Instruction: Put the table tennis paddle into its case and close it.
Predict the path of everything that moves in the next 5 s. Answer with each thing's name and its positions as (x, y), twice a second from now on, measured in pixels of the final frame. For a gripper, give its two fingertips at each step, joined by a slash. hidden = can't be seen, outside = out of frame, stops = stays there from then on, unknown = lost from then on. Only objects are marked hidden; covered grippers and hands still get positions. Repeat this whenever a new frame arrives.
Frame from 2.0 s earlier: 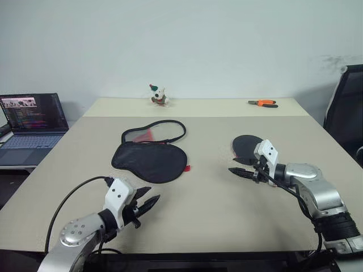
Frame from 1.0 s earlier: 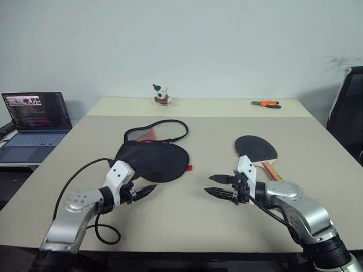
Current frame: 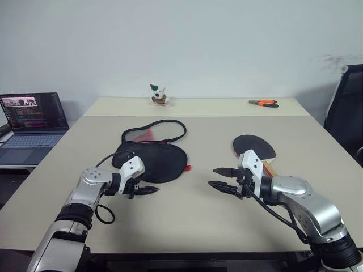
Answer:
black and red paddle case: (151, 152) (157, 155) (166, 156) (165, 157) (163, 157) (161, 157) (169, 158) (178, 158) (181, 156) stops
left gripper: (149, 181)/(160, 189) (166, 182)/(169, 186) (196, 172)/(199, 177) (159, 180)/(171, 196) (137, 181)/(148, 196) (136, 178)/(150, 193) (143, 176)/(152, 192) (150, 175)/(157, 191) (151, 174)/(158, 190) (148, 168)/(156, 184) (144, 160)/(150, 175)
right gripper: (212, 171)/(207, 182) (220, 168)/(214, 179) (225, 169)/(220, 181) (220, 168)/(214, 176) (203, 169)/(199, 171) (193, 169)/(191, 171) (211, 162)/(209, 165) (224, 149)/(221, 153) (228, 137)/(222, 142) (229, 141)/(217, 150) (205, 169)/(194, 175)

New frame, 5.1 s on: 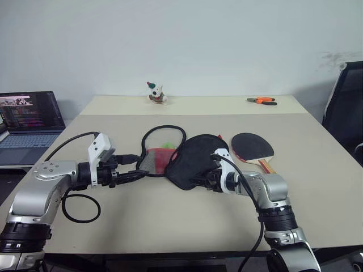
black and red paddle case: (182, 158) (183, 154) (185, 157) (186, 155) stops
table tennis paddle: (255, 153) (255, 153) (255, 153) (255, 153) (255, 153) (255, 153) (255, 153) (256, 153) (257, 147) (235, 134) (210, 141)
left gripper: (143, 158)/(149, 173) (142, 160)/(149, 175) (143, 159)/(150, 173) (144, 159)/(151, 174) (146, 159)/(152, 175) (149, 158)/(156, 174) (156, 154)/(162, 170) (160, 153)/(165, 169) (157, 153)/(163, 170) (147, 155)/(155, 170) (142, 152)/(151, 166)
right gripper: (200, 175)/(189, 180) (185, 170)/(182, 172) (209, 171)/(206, 174) (220, 164)/(218, 167) (226, 156)/(222, 160) (231, 148)/(226, 155) (244, 147)/(240, 157) (268, 161)/(258, 166) (266, 160)/(259, 162) (243, 149)/(237, 151) (218, 155)/(212, 157)

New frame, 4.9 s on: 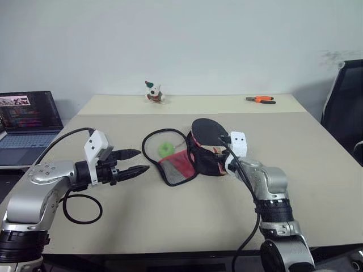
black and red paddle case: (185, 153) (185, 153) (185, 153) (185, 153) (185, 153) (187, 153) (193, 151) (213, 145) (210, 147) (209, 148) (207, 148)
table tennis paddle: (212, 141) (201, 141) (204, 143) (206, 144) (206, 144) (209, 144) (212, 144) (216, 144) (212, 144) (211, 144) (208, 145)
left gripper: (142, 152)/(150, 167) (142, 151)/(152, 166) (142, 152)/(151, 167) (142, 152)/(152, 167) (138, 155)/(143, 162) (147, 161)/(148, 163) (169, 155)/(170, 158) (198, 130)/(199, 132) (187, 135)/(188, 138) (171, 137)/(172, 139) (163, 144)/(164, 146)
right gripper: (220, 155)/(214, 158) (210, 154)/(204, 156) (212, 156)/(206, 159) (216, 156)/(206, 159) (213, 140)/(201, 153) (218, 138)/(209, 156) (226, 140)/(216, 158) (241, 141)/(229, 156) (241, 143)/(226, 151) (235, 149)/(220, 154) (225, 153)/(214, 157)

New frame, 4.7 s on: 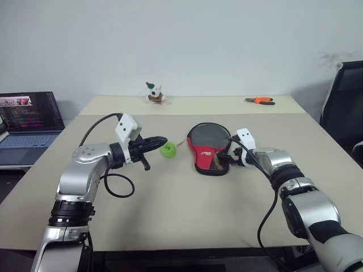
black and red paddle case: (209, 148) (205, 149) (201, 150) (199, 171) (200, 191) (200, 197) stops
table tennis paddle: (211, 144) (206, 146) (202, 147) (199, 166) (201, 185) (201, 190) stops
left gripper: (167, 138)/(168, 141) (160, 147)/(161, 149) (153, 156)/(154, 158) (155, 177)/(156, 179) (156, 194)/(157, 197) (157, 193)/(157, 196) (157, 196)/(157, 199) (145, 176)/(153, 183) (144, 161)/(157, 170) (157, 160)/(166, 165) (166, 161)/(169, 163)
right gripper: (231, 151)/(217, 156) (221, 154)/(212, 158) (211, 156)/(208, 159) (208, 179)/(206, 182) (211, 201)/(209, 205) (213, 208)/(211, 211) (227, 200)/(210, 205) (211, 193)/(198, 201) (200, 188)/(190, 198) (200, 187)/(189, 196) (200, 186)/(190, 195)

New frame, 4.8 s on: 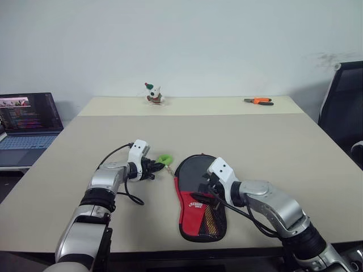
black and red paddle case: (201, 197) (202, 197) (203, 197) (205, 197) (208, 198) (210, 198) (210, 198) (208, 198) stops
table tennis paddle: (202, 190) (203, 190) (204, 190) (206, 190) (209, 191) (212, 192) (212, 192) (209, 192) stops
left gripper: (162, 163)/(165, 165) (172, 157)/(174, 159) (181, 151)/(184, 153) (194, 145)/(196, 147) (213, 150)/(215, 152) (230, 156)/(231, 158) (232, 156)/(234, 165) (204, 151)/(206, 165) (202, 159)/(205, 175) (200, 168)/(203, 185) (198, 173)/(203, 191)
right gripper: (200, 185)/(189, 194) (201, 187)/(190, 196) (201, 189)/(191, 198) (203, 190)/(192, 201) (206, 191)/(195, 202) (208, 193)/(198, 203) (208, 193)/(197, 203) (207, 192)/(197, 202) (213, 178)/(204, 189) (219, 163)/(210, 176) (222, 154)/(215, 166)

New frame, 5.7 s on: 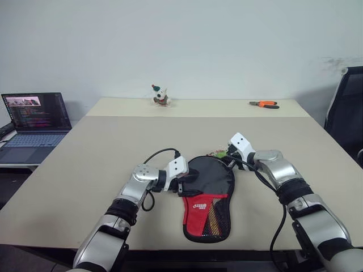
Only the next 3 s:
black and red paddle case: (208, 198) (210, 199) (212, 200) (214, 201) (219, 203) (220, 203) (216, 203)
table tennis paddle: (209, 191) (211, 192) (214, 193) (216, 194) (220, 196) (222, 197) (218, 196)
left gripper: (199, 175)/(204, 192) (202, 177)/(206, 194) (204, 178)/(207, 195) (206, 180)/(209, 196) (212, 181)/(215, 197) (214, 181)/(217, 197) (193, 179)/(200, 197)
right gripper: (225, 154)/(222, 157) (238, 171)/(235, 175) (251, 192)/(248, 197) (261, 218)/(258, 224) (263, 250)/(260, 254) (254, 243)/(255, 257) (243, 189)/(244, 207)

